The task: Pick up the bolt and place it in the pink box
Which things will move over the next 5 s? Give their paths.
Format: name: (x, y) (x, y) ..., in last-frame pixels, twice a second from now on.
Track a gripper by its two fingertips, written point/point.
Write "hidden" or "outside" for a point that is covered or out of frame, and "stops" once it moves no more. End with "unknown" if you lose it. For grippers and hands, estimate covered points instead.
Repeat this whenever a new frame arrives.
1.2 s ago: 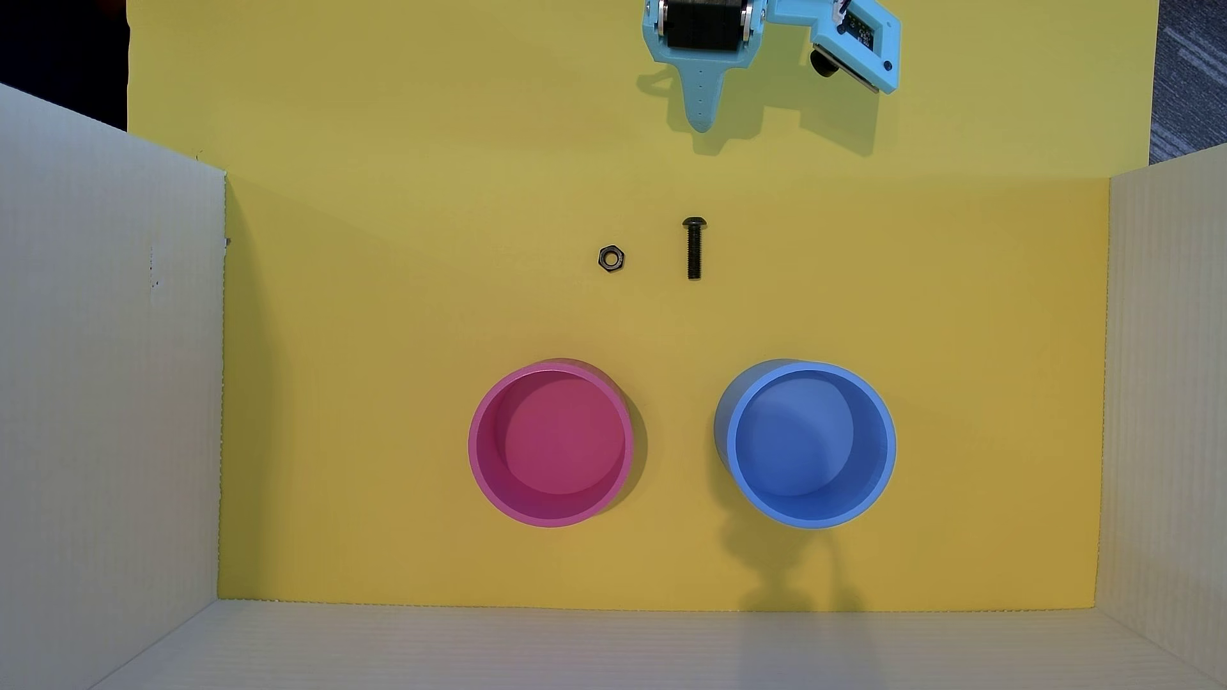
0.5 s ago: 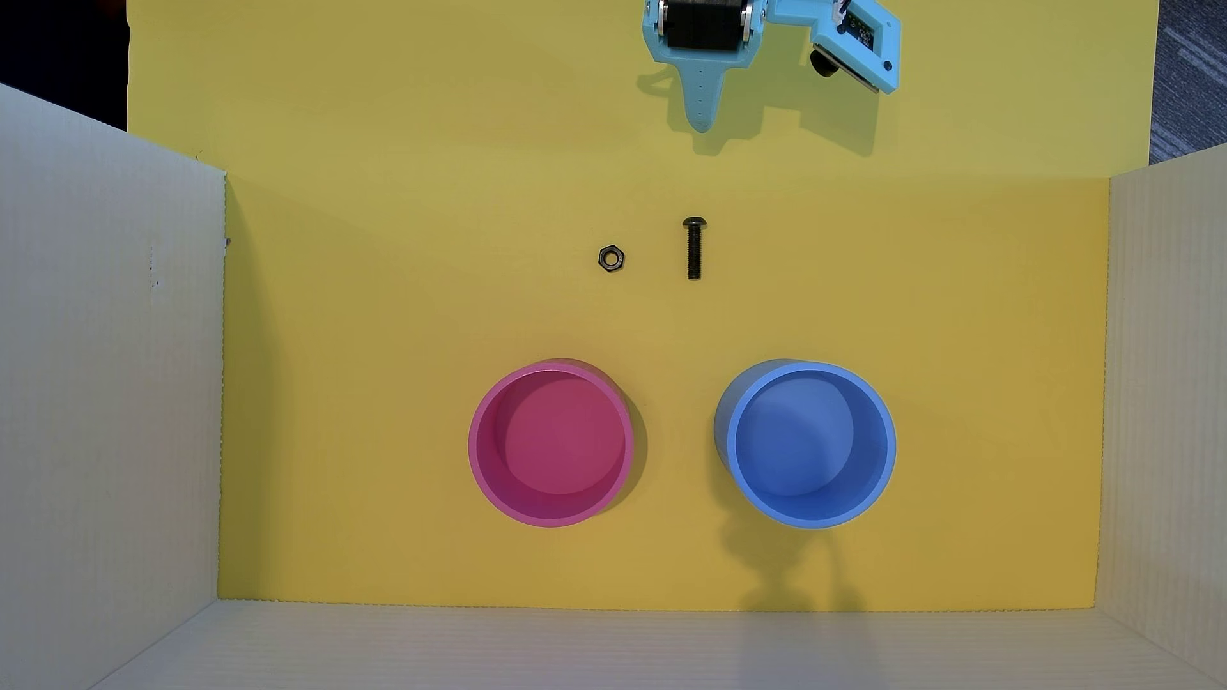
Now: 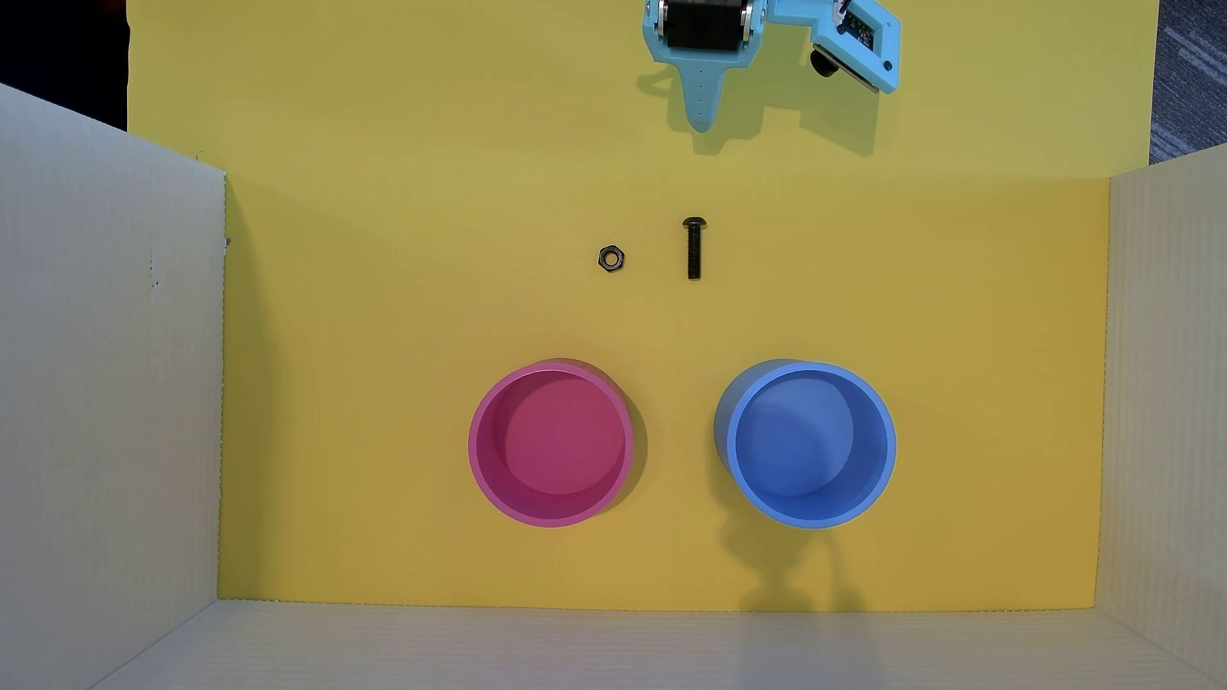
gripper: (696, 129)/(696, 127) (696, 129)/(696, 127) (696, 128)/(697, 127) (698, 128)/(698, 127) (688, 144)/(688, 142) (690, 167)/(690, 165) (662, 223)/(662, 221) (665, 238)/(664, 235) (733, 228)/(731, 226) (724, 227)/(696, 194) (690, 208)/(660, 176)

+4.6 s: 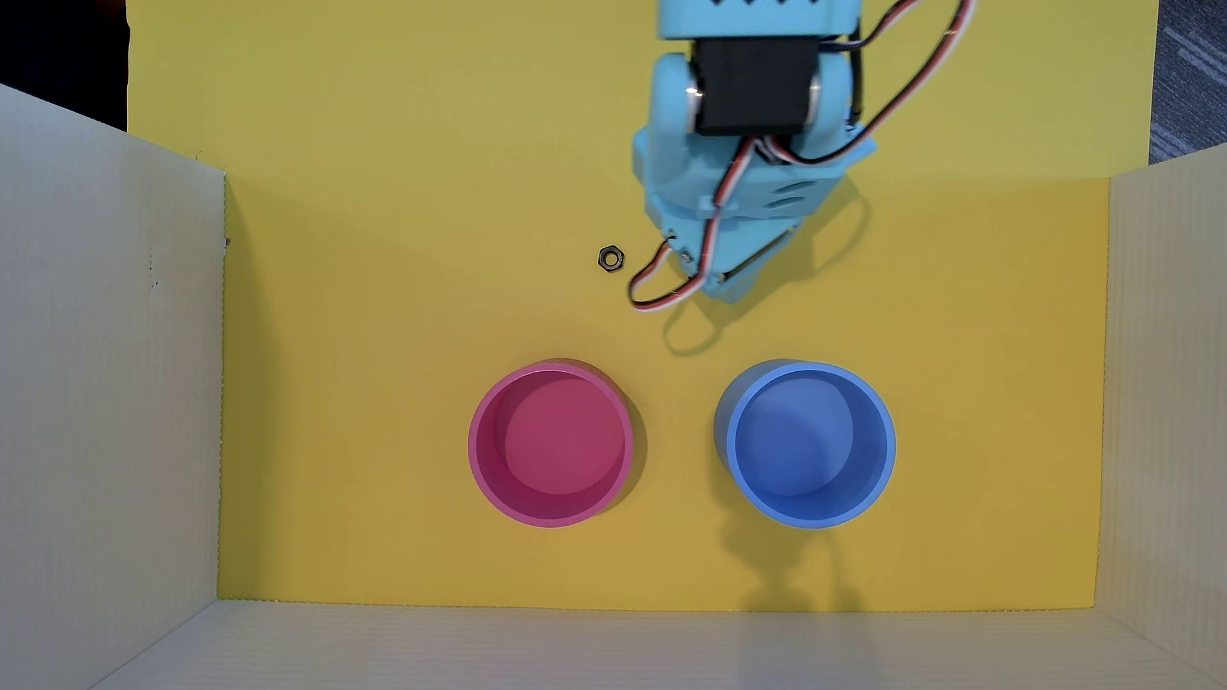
black bolt: hidden (694, 245) (694, 245) (694, 249) (683, 240) hidden hidden hidden (554, 412) (542, 403) (533, 397)
gripper: (708, 229)/(682, 194) (689, 200)/(659, 170) (688, 190)/(658, 160) (700, 214)/(677, 193) (701, 215)/(697, 212) (645, 325)/(643, 320) (586, 422)/(587, 417) (572, 462)/(575, 433) (589, 395)/(589, 393) (669, 266)/(668, 265) (730, 203)/(729, 202)

